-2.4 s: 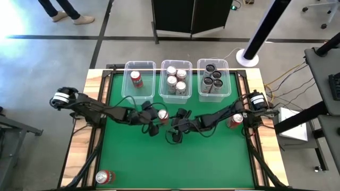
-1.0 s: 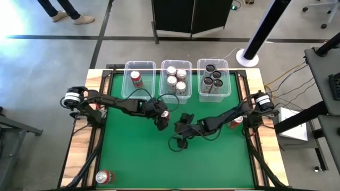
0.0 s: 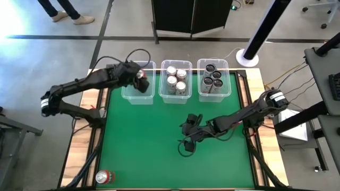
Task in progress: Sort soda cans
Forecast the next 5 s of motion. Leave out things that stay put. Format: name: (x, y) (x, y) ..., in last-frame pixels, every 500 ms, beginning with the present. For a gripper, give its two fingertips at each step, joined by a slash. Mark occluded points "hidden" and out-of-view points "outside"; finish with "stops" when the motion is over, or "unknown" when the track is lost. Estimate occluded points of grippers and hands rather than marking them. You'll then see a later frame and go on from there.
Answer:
red soda can: (141, 76) (142, 80) (142, 85) (144, 85) (145, 85) (149, 85) (149, 84) (148, 82) (147, 83) (147, 85) (147, 87)
left gripper: (144, 81)/(139, 72) (146, 85)/(140, 76) (147, 90)/(141, 80) (148, 90)/(142, 80) (149, 90)/(143, 81) (152, 90)/(146, 80) (151, 89)/(146, 79) (150, 87)/(145, 77) (150, 89)/(144, 78) (150, 90)/(143, 79) (146, 91)/(138, 77)

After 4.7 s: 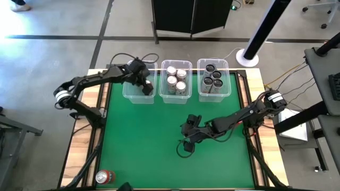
red soda can: (105, 177) (105, 177) (105, 177) hidden hidden hidden (106, 177) (115, 162) (130, 138) (135, 106) (137, 78)
left gripper: (150, 91)/(143, 79) (143, 92)/(134, 76) (131, 140)/(131, 125) (114, 171)/(120, 154) (104, 188)/(113, 171) (104, 186)/(112, 171) (105, 183)/(110, 171) (114, 168)/(118, 157) (128, 145)/(132, 133) (135, 112)/(135, 101) (139, 84)/(135, 74)
right gripper: (178, 141)/(180, 126) (176, 138)/(178, 124) (175, 136)/(178, 121) (178, 141)/(180, 126) (180, 144)/(182, 130) (181, 146)/(183, 132) (182, 147)/(184, 133) (181, 149)/(183, 134) (180, 149)/(182, 135) (180, 151)/(182, 137) (181, 154)/(182, 139)

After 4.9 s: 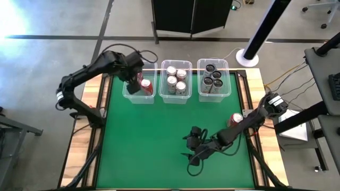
red soda can: (137, 77) (137, 82) (138, 84) stops
left gripper: (139, 84)/(134, 73) (139, 88)/(135, 77) (140, 90)/(135, 80) (140, 91)/(136, 81) (140, 92)/(136, 81) (141, 93)/(138, 81) (148, 96)/(145, 82) (155, 98)/(151, 83) (160, 108)/(156, 91) (163, 121)/(160, 105) (166, 135)/(164, 118)
right gripper: (181, 153)/(182, 138) (181, 155)/(183, 140) (181, 155)/(183, 140) (181, 155)/(183, 140) (181, 155)/(183, 140) (182, 153)/(184, 139) (188, 146)/(191, 131) (195, 139)/(198, 123) (204, 134)/(207, 118) (216, 130)/(218, 115) (227, 127)/(229, 113)

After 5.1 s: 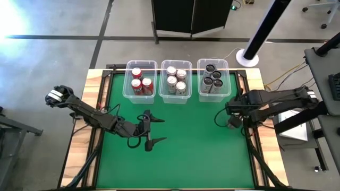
red soda can: (235, 120) (235, 120) (235, 120) (234, 120) (232, 119) (218, 118) (188, 120) (174, 122) (170, 123) stops
left gripper: (167, 138)/(165, 121) (167, 138)/(165, 121) (167, 138)/(165, 121) (167, 138)/(165, 121) (167, 138)/(165, 121) (164, 138)/(162, 121) (154, 140)/(154, 123) (150, 141)/(150, 124) (152, 141)/(151, 124) (154, 140)/(153, 123) (160, 129)/(156, 114)
right gripper: (229, 126)/(232, 112) (229, 126)/(232, 113) (230, 126)/(232, 114) (230, 125)/(232, 114) (228, 124)/(230, 113) (215, 123)/(217, 112) (186, 126)/(187, 115) (173, 127)/(173, 117) (169, 129)/(169, 117) (169, 129)/(169, 115) (183, 128)/(184, 112)

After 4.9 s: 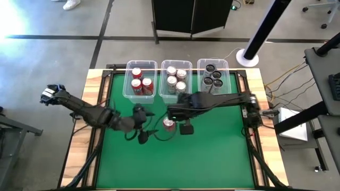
red soda can: (169, 124) (169, 124) (169, 124) (169, 124) (168, 122) (157, 81) (150, 71) (144, 64) (145, 71) (145, 73) (144, 74)
left gripper: (159, 130)/(155, 115) (165, 126)/(161, 112) (171, 130)/(167, 116) (170, 128)/(167, 118) (169, 127)/(166, 117) (159, 87)/(155, 76) (153, 76)/(147, 67) (148, 69)/(141, 60) (150, 75)/(142, 67) (150, 77)/(142, 68) (150, 78)/(142, 69)
right gripper: (180, 128)/(180, 112) (198, 127)/(200, 112) (201, 127)/(203, 112) (202, 127)/(205, 114) (202, 127)/(205, 114) (198, 137)/(201, 124) (197, 144)/(201, 132) (197, 150)/(200, 137) stops

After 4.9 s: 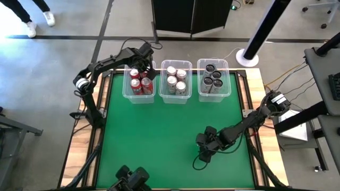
left gripper: (150, 77)/(142, 69) (150, 80)/(141, 71) (151, 79)/(140, 68) (152, 84)/(143, 72) (153, 108)/(149, 94) (153, 117)/(150, 104) (152, 119)/(150, 106) (152, 119)/(149, 107) (151, 119)/(149, 107) (148, 121)/(147, 107) (139, 114)/(138, 99)
right gripper: (197, 150)/(200, 137) (197, 150)/(200, 137) (197, 145)/(200, 132) (193, 124)/(198, 109) (183, 109)/(184, 95) (186, 104)/(187, 94) (188, 101)/(189, 94) (189, 101)/(190, 96) (190, 101)/(190, 96) (186, 99)/(187, 87) (196, 108)/(196, 93)

